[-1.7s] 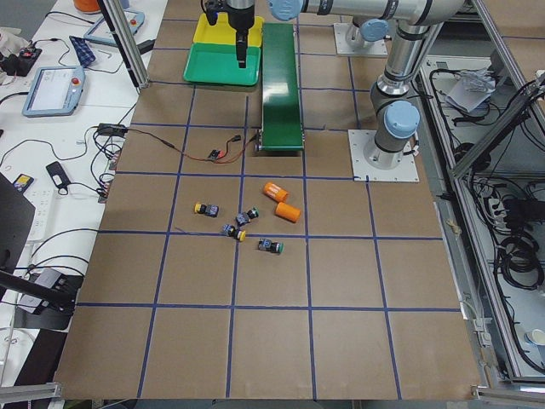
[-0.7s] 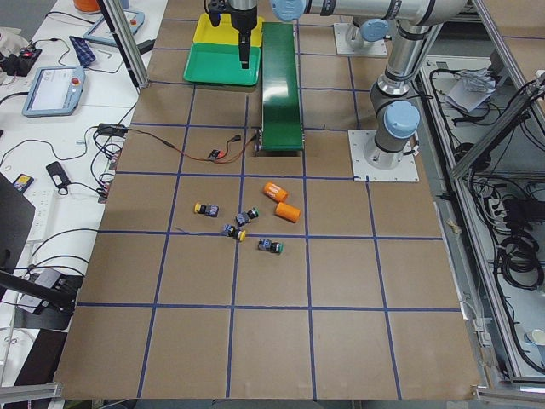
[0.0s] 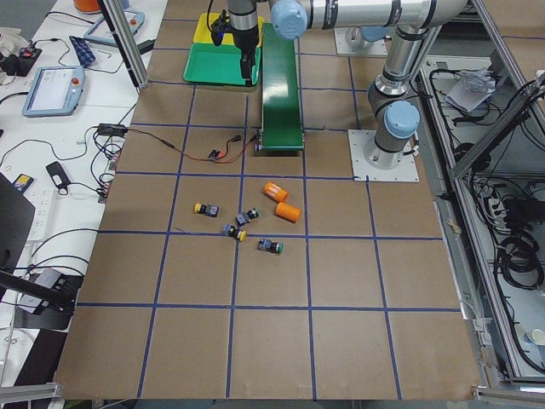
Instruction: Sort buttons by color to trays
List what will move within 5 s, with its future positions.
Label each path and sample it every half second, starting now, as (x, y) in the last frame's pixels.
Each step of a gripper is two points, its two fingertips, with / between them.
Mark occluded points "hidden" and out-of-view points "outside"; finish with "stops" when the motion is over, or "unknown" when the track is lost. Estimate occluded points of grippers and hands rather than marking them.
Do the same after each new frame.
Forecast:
orange cylinder with white print: (275, 192) (275, 192) (275, 192) (274, 184) (271, 169) (269, 153) (273, 142) (279, 133) (283, 124) (283, 121) (282, 117)
robot's left gripper: (250, 87)/(253, 69) (261, 158)/(270, 137) (262, 192)/(276, 175) (270, 194)/(283, 178) (270, 194)/(277, 185) (261, 163)/(270, 157) (263, 129)/(275, 126) (271, 123)/(283, 121) (276, 124)/(290, 122) (262, 115)/(284, 112) (267, 161)/(285, 148)

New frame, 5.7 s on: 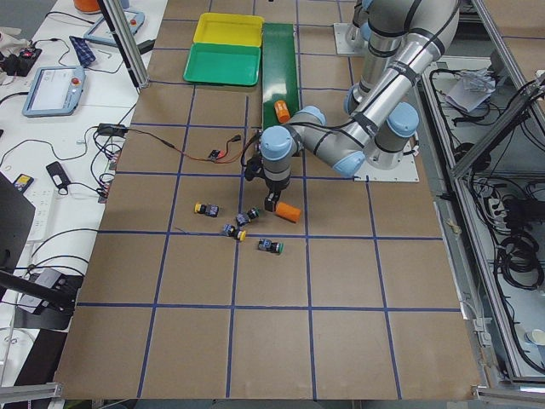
orange cylinder with white print: (282, 112) (282, 108) (281, 105) hidden hidden hidden hidden hidden (281, 86) (281, 83) (280, 79)
plain orange cylinder: (288, 212) (288, 212) (288, 212) (287, 198) (285, 170) (283, 142) (282, 126) (281, 125) (282, 121) (282, 117) (282, 113)
robot's left gripper: (274, 209)/(284, 188) (286, 217)/(297, 197) (283, 221)/(293, 206) (277, 206)/(286, 198) (262, 152)/(274, 150) (266, 126)/(278, 126) (277, 131)/(289, 130) (265, 126)/(287, 125) (249, 144)/(271, 134) (223, 190)/(237, 172) (204, 215)/(211, 194)

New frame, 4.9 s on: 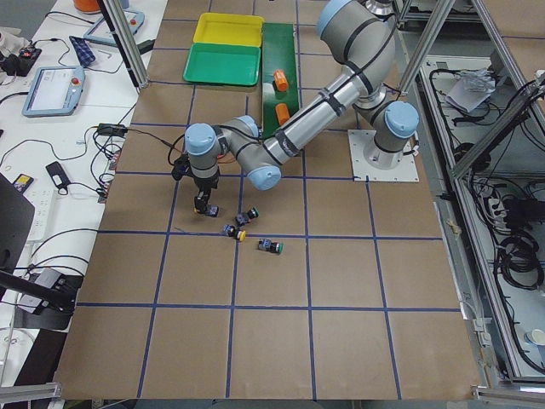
orange cylinder with white print: (280, 80) (280, 77) (280, 75) (280, 72) hidden hidden hidden hidden hidden hidden (279, 53)
plain orange cylinder: (282, 114) (282, 111) (281, 107) (281, 105) hidden hidden hidden hidden (282, 89) (281, 86) (281, 83)
yellow push button: (206, 209) (208, 198) (210, 188) (218, 174) (246, 149) (275, 124) (283, 119) (283, 120) (283, 120) (283, 116) (283, 112)
robot's left gripper: (205, 210)/(214, 190) (205, 219)/(211, 199) (206, 212)/(209, 203) (216, 171)/(221, 163) (251, 137)/(259, 131) (275, 122)/(284, 119) (280, 124)/(292, 121) (268, 120)/(289, 115) (251, 153)/(270, 139) (243, 194)/(250, 173) (239, 217)/(240, 196)

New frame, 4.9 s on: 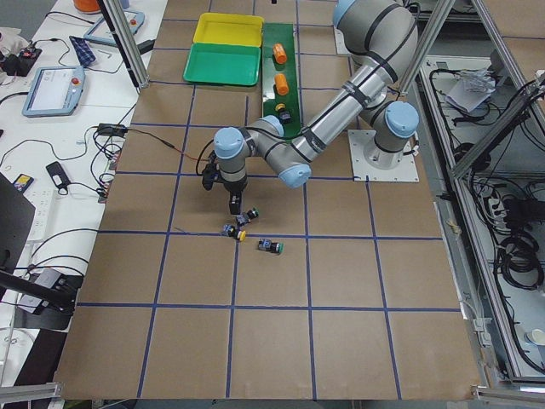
orange cylinder with white print: (279, 54) (279, 51) (279, 48) (279, 45) (279, 43) (278, 40) (278, 37) (278, 35) (278, 33) (278, 31) (278, 28)
plain orange cylinder: (281, 84) (281, 80) (281, 77) (281, 75) hidden hidden (280, 67) hidden hidden hidden (280, 54)
green push button: (247, 216) (247, 216) (247, 216) (248, 207) (253, 167) (260, 133) (269, 117) (273, 117) (276, 116) (278, 114) (278, 112)
robot's left gripper: (238, 213)/(241, 192) (247, 223)/(243, 203) (251, 228)/(247, 211) (246, 219)/(244, 210) (253, 176)/(250, 169) (266, 137)/(260, 132) (274, 121)/(266, 119) (280, 120)/(272, 118) (283, 120)/(274, 119) (290, 119)/(273, 116) (273, 141)/(250, 138)
robot's right gripper: (274, 5)/outside (274, 5)/outside (271, 3)/outside (264, 3)/outside (258, 4)/outside (254, 10)/(272, 5) (253, 19)/(271, 14) (252, 23)/(271, 20) (253, 35)/(271, 32) (253, 37)/(272, 34) (253, 43)/(272, 40)

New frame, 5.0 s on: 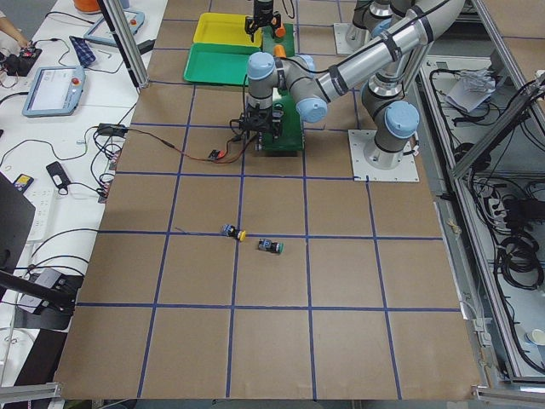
orange cylinder with white print: (278, 28) (278, 26) (278, 24) (278, 23) hidden hidden (282, 14) (285, 13) (289, 11) stops
plain orange cylinder: (280, 55) (280, 52) (280, 50) (280, 47) (280, 45) (280, 42) (280, 40) (279, 37) (279, 34) (279, 31) (279, 29)
yellow push button: hidden hidden hidden (281, 73) (281, 69) (280, 66) (275, 56) (262, 42) (246, 27) (236, 22) (236, 30)
green push button: (278, 112) (278, 108) (278, 105) (278, 102) (277, 98) (277, 95) (277, 92) hidden hidden hidden hidden
yellow push button: (233, 232) (233, 232) (233, 232) (233, 232) (234, 233) (234, 233) (235, 228) (244, 203) (257, 166) (268, 137) (277, 119)
robot's left gripper: (273, 141)/(250, 137) (262, 178)/(239, 170) (245, 209)/(230, 191) (233, 232)/(228, 208) (230, 245)/(229, 221) (235, 243)/(236, 221) (238, 234)/(238, 225) (243, 211)/(240, 204) (259, 166)/(252, 162) (277, 129)/(269, 128) (283, 112)/(276, 112)
robot's right gripper: (253, 43)/(272, 40) (253, 52)/(271, 48) (257, 68)/(274, 62) (262, 65)/(279, 59) (268, 68)/(285, 60) (274, 69)/(286, 64) (272, 62)/(278, 59) (256, 37)/(262, 35) (235, 23)/(241, 21) (232, 21)/(237, 19) (227, 19)/(242, 14)

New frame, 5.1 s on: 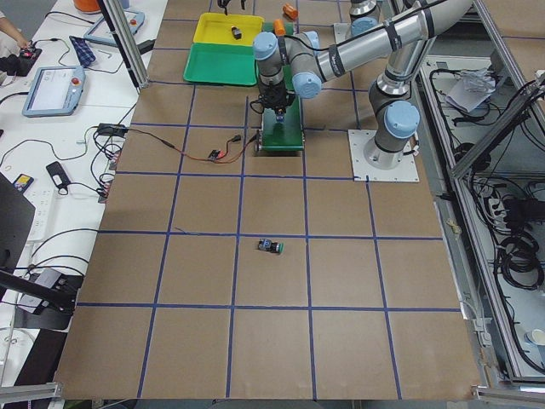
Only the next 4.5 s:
plain orange cylinder: (279, 28) (279, 26) (279, 24) (278, 21) (278, 19) hidden hidden hidden (275, 14) (275, 14)
green push button: hidden hidden hidden hidden (276, 70) (276, 66) (275, 63) (272, 61) (268, 58) (243, 42)
yellow push button: (279, 114) (279, 112) (279, 110) (279, 108) (278, 104) (278, 101) (278, 98) (278, 96) (278, 93) (278, 90)
green push button: (270, 246) (270, 246) (270, 246) (270, 246) (270, 246) (270, 246) (270, 245) (270, 236) (269, 228) (271, 191)
robot's left gripper: (284, 112)/(277, 113) (284, 116)/(274, 117) (280, 126)/(257, 123) (279, 179)/(258, 168) (282, 218)/(269, 198) (275, 242)/(271, 219) (270, 255)/(269, 232) (270, 253)/(269, 239) (269, 235)/(267, 227) (273, 194)/(266, 189)
robot's right gripper: (227, 16)/(243, 11) (235, 8)/(251, 2) (252, 13)/(269, 6) (259, 32)/(277, 25) (256, 47)/(274, 43) (259, 60)/(277, 55) (263, 64)/(280, 58) (265, 65)/(280, 60) (265, 60)/(271, 59) (239, 43)/(246, 42)

